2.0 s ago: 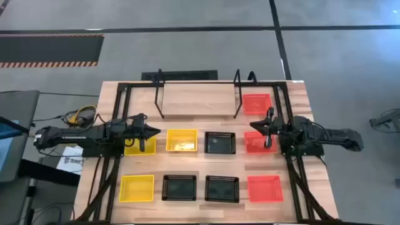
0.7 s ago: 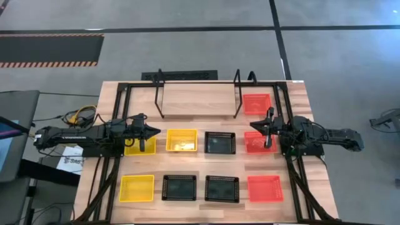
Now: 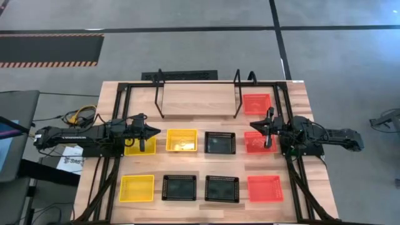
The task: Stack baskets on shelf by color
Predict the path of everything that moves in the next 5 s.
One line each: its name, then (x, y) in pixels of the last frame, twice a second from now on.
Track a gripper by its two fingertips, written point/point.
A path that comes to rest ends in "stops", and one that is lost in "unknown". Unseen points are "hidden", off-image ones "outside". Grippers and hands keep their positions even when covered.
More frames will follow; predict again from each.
robot's left gripper: (161, 132)/(161, 132) (161, 132)/(161, 132) (161, 129)/(161, 129) (158, 118)/(158, 118) (147, 103)/(147, 103) (145, 115)/(145, 116) (138, 129)/(140, 136) (138, 134)/(139, 142) (138, 127)/(140, 136) stops
robot's right gripper: (249, 125)/(250, 122) (249, 125)/(250, 122) (249, 125)/(250, 122) (262, 113)/(262, 112) (276, 105)/(275, 104) (288, 99)/(287, 96) (290, 99)/(289, 96) (293, 107)/(291, 104) stops

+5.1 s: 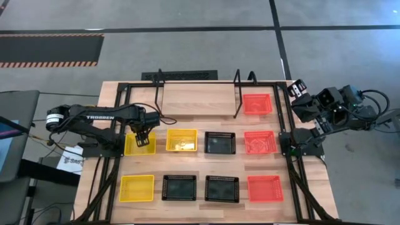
yellow plastic basket: (140, 143) (140, 143) (140, 144) (149, 140) (152, 133) (155, 125) (157, 117) (186, 93) stops
yellow plastic basket: (182, 140) (182, 140) (181, 136) (182, 133) stops
robot's left gripper: (141, 128)/(143, 136) (141, 129)/(143, 137) (138, 133)/(140, 141) (144, 134)/(145, 134) (142, 134)/(142, 134) (139, 133)/(139, 133) (146, 115)/(146, 115) (185, 82)/(185, 82) (188, 93)/(188, 93) (180, 94)/(180, 94) (182, 95)/(182, 95)
robot's right gripper: (292, 108)/(290, 105) (292, 108)/(291, 105) (293, 108)/(291, 105) (293, 108)/(291, 105) (281, 108)/(281, 107) (249, 105)/(249, 104) stops

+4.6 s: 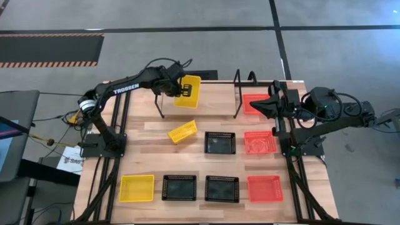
yellow plastic basket: (188, 92) (189, 94) (190, 96) (191, 98) (192, 98) (196, 98) stops
robot's left gripper: (180, 94)/(180, 94) (184, 95)/(184, 95) (187, 102)/(187, 102) (183, 100)/(183, 100) (183, 99)/(185, 100) (191, 86)/(196, 88) (174, 101)/(179, 107) (174, 116)/(177, 122) (171, 125)/(174, 131) (176, 125)/(180, 131) (177, 125)/(180, 131)
robot's right gripper: (251, 104)/(251, 104) (251, 104)/(251, 104) (250, 105)/(250, 105) (250, 105)/(250, 105) (250, 107)/(250, 105) (250, 106)/(250, 105) (250, 107)/(250, 105) (250, 107)/(250, 105) (250, 110)/(250, 109) stops

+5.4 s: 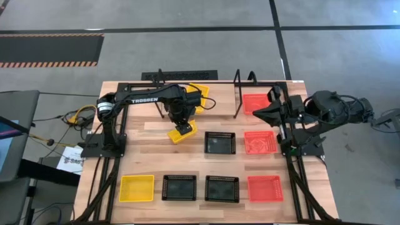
yellow plastic basket: (182, 132) (182, 132) (179, 126) (179, 126) (179, 126) (179, 126) (181, 127) (190, 121) (195, 90) (192, 94) (190, 96)
robot's left gripper: (178, 125)/(182, 131) (176, 129)/(179, 134) (178, 138)/(179, 139) (178, 136)/(179, 137) (178, 132)/(178, 138) (176, 134)/(176, 138) (179, 138)/(179, 138) (191, 131)/(191, 131) (203, 99)/(203, 99) (197, 99)/(197, 99) (196, 102)/(196, 102)

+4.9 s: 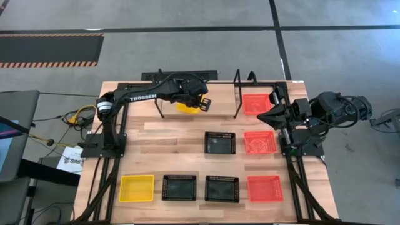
yellow plastic basket: (192, 99) (187, 99) (187, 99) (185, 100) stops
yellow plastic basket: (191, 96) (186, 97) (184, 91) (183, 94) (182, 97) (181, 101) stops
robot's left gripper: (197, 102)/(197, 102) (191, 102)/(191, 102) (188, 95)/(188, 95) (188, 96)/(188, 96) (186, 100)/(186, 100) (188, 108)/(188, 108) (194, 99)/(198, 102) (191, 95)/(195, 100) (170, 96)/(175, 103) (155, 144)/(156, 151) (139, 164)/(141, 170)
robot's right gripper: (259, 117)/(258, 116) (258, 117)/(258, 116) (258, 118)/(258, 116) (258, 118)/(258, 116) (258, 118)/(258, 116) (259, 119)/(258, 118) (258, 120)/(258, 118) (247, 115)/(247, 115) (216, 119)/(216, 119) (224, 114)/(224, 114) (229, 111)/(229, 110)

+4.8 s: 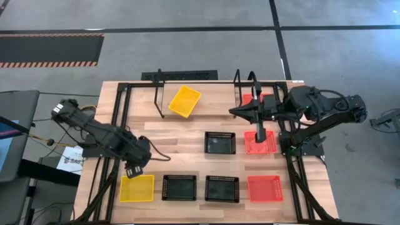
yellow plastic basket: (137, 188) (137, 188) (137, 188) (137, 188) (137, 188) (137, 188) (143, 186) (160, 153) (185, 105) (187, 95) (188, 97)
black plastic basket: (179, 187) (179, 187) (179, 187) (179, 187) (179, 187) (179, 187) (179, 187) (191, 185) stops
black plastic basket: (222, 189) (222, 189) (222, 189) (222, 189) (222, 189) (222, 189) (222, 189) (229, 190) stops
robot's left gripper: (134, 157)/(136, 164) (140, 168)/(141, 174) (143, 163)/(144, 169) (146, 162)/(147, 168) (140, 172)/(139, 179) (139, 174)/(138, 181) (139, 178)/(139, 179) (156, 147)/(156, 147) (177, 100)/(177, 100) (180, 93)/(180, 93) (180, 97)/(180, 97)

